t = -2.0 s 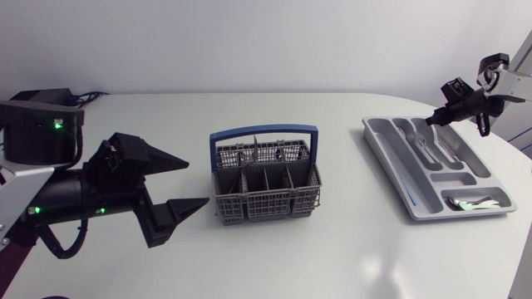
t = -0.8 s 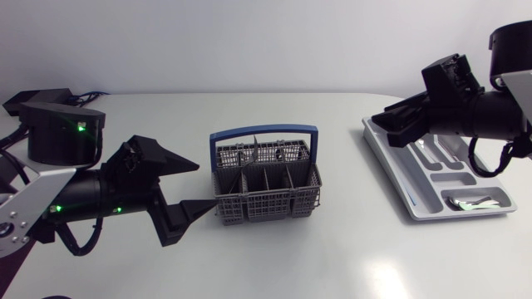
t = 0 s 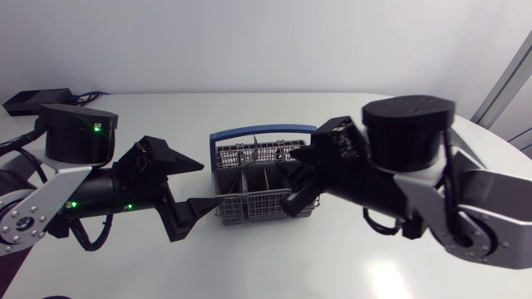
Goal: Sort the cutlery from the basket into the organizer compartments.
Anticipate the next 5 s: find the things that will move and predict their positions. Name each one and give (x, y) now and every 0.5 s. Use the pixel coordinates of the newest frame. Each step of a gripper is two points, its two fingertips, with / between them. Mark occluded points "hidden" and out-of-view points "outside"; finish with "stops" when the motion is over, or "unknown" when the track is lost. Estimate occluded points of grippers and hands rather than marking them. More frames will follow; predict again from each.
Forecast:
silver fork: (241, 173) (241, 173) (241, 173) (241, 173) (241, 172) (241, 170) (269, 142) (355, 102) (435, 86) (454, 95) (468, 107)
robot's right gripper: (276, 165)/(291, 154) (258, 170)/(273, 160) (253, 169)/(268, 160) (248, 158)/(262, 150) (251, 151)/(253, 150) (251, 158)/(251, 158) (263, 118)/(263, 118) (374, 65)/(374, 65) (464, 60)/(464, 60) (474, 76)/(474, 76) (487, 83)/(487, 83)

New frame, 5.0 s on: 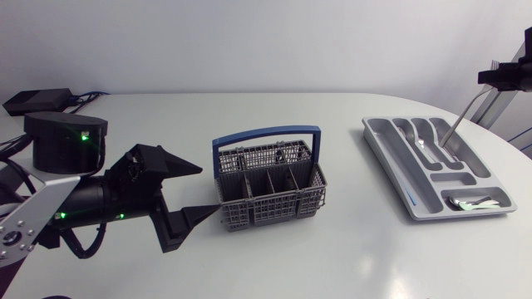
silver fork: (469, 105) (463, 116) (457, 126) (450, 134) (439, 140) (433, 144) (429, 146) stops
robot's left gripper: (203, 176)/(221, 216) (203, 176)/(221, 217) (203, 177)/(221, 218) (203, 177)/(220, 218) (201, 178)/(219, 220) (200, 178)/(218, 220) (198, 179)/(216, 222) (195, 176)/(214, 219) (194, 177)/(215, 215) (198, 159)/(221, 191) (194, 150)/(217, 177)
robot's right gripper: (486, 83)/(486, 83) (480, 99)/(480, 99) (463, 108)/(463, 108) (454, 121)/(454, 121) (434, 128)/(434, 128) (424, 127)/(427, 127) (418, 135)/(426, 134) (429, 112)/(442, 110) (390, 108)/(404, 104) (336, 118)/(349, 114) (314, 140)/(325, 136)

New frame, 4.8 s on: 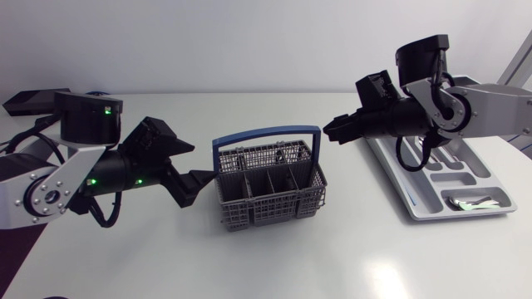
grey cutlery basket with blue handle: (269, 180) (266, 181) (262, 182) (260, 183) (260, 183) (260, 183) (260, 183) (260, 182) (260, 182) (259, 179) (257, 176)
robot's left gripper: (195, 153)/(218, 181) (195, 148)/(218, 173) (190, 148)/(209, 170) (186, 163)/(190, 168) (201, 163)/(201, 163) (215, 157)/(215, 157) (199, 149)/(199, 149) (193, 161)/(193, 161) (210, 197)/(210, 197) (214, 179)/(214, 179) (222, 170)/(222, 170)
robot's right gripper: (322, 132)/(334, 128) (314, 146)/(323, 143) (319, 146)/(327, 142) (321, 145)/(329, 142) (316, 148)/(324, 145) (308, 149)/(316, 146) (310, 149)/(312, 148) (322, 145)/(322, 145) (314, 140)/(314, 140) (310, 140)/(310, 140) (315, 143)/(315, 143)

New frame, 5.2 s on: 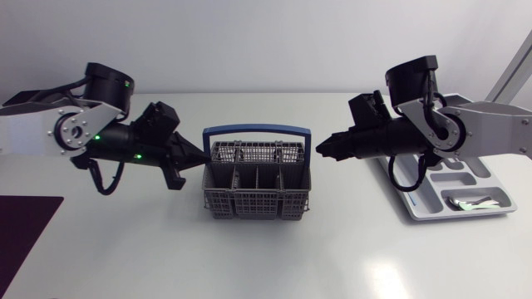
robot's left gripper: (211, 166)/(211, 166) (204, 183)/(204, 183) (218, 184)/(218, 184) (219, 184)/(219, 184) (217, 183)/(217, 183) (197, 170)/(197, 170) (164, 149)/(171, 156) (119, 135)/(146, 153) (82, 143)/(123, 164) (71, 161)/(118, 178) (69, 183)/(116, 188)
robot's right gripper: (317, 151)/(317, 151) (320, 166)/(320, 166) (318, 171)/(318, 171) (319, 170)/(319, 170) (316, 170)/(316, 170) (336, 160)/(336, 160) (376, 150)/(382, 148) (396, 152)/(436, 142) (427, 163)/(479, 152) (423, 178)/(474, 173) (419, 185)/(467, 185)

